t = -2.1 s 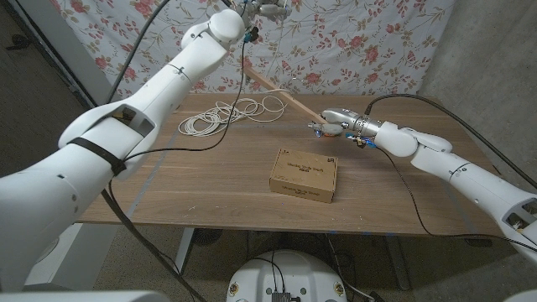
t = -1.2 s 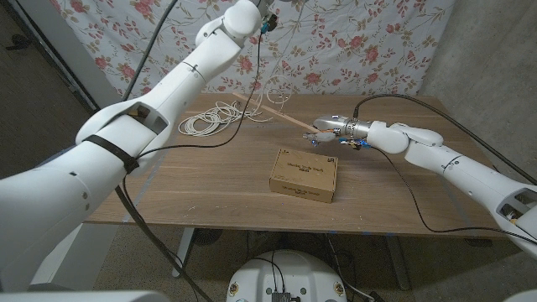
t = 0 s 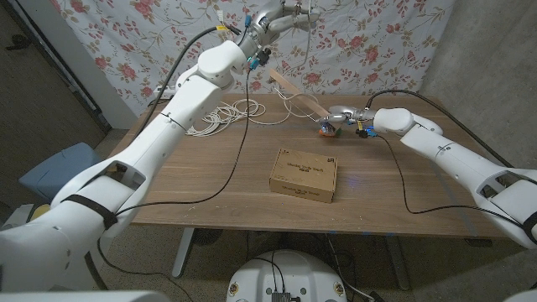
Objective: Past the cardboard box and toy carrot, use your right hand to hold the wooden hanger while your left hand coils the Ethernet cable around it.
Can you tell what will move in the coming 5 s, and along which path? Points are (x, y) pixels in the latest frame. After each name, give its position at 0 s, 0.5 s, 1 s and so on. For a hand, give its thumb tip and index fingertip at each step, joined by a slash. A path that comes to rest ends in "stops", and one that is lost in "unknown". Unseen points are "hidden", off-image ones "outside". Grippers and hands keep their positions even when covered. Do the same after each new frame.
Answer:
wooden hanger: (299, 93) (314, 79) (324, 59) (323, 53) (322, 47) (311, 51) (292, 65) (285, 82) (282, 94) (281, 101) (283, 103)
left robot hand: (308, 11)/(317, 17) (296, 27)/(305, 31) (280, 47)/(290, 50) (272, 56)/(280, 59) (264, 65)/(270, 68) (260, 67)/(266, 70) (261, 65)/(269, 67) (264, 60)/(275, 65) (271, 51)/(279, 61) (281, 39)/(282, 57) (281, 22)/(280, 42)
right robot hand: (316, 122)/(323, 117) (326, 109)/(333, 107) (331, 96)/(338, 94) (331, 95)/(338, 92) (330, 93)/(338, 90) (323, 97)/(332, 92) (314, 107)/(325, 100) (308, 119)/(319, 111) (307, 126)/(317, 118) stops

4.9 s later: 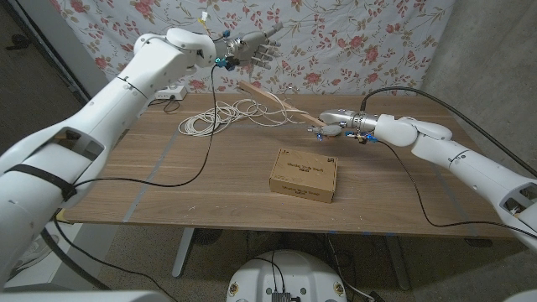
wooden hanger: (282, 103) (286, 104) (291, 106) (297, 110) (300, 119) (301, 135) (303, 151) (304, 152) (307, 146) stops
left robot hand: (281, 23)/(280, 44) (280, 15)/(277, 32) (279, 11)/(275, 26) (279, 11)/(274, 26) (279, 12)/(275, 26) (279, 12)/(275, 27) (279, 11)/(275, 26) (279, 10)/(274, 25) (278, 13)/(274, 26) (276, 12)/(273, 25) (272, 18)/(272, 31)
right robot hand: (308, 129)/(317, 120) (312, 129)/(321, 119) (318, 129)/(326, 120) (326, 129)/(332, 120) (333, 135)/(336, 124) (336, 148)/(336, 136) (338, 157)/(335, 142) (333, 163)/(327, 145) (331, 160)/(320, 138) (329, 143)/(322, 128) (333, 125)/(329, 108)

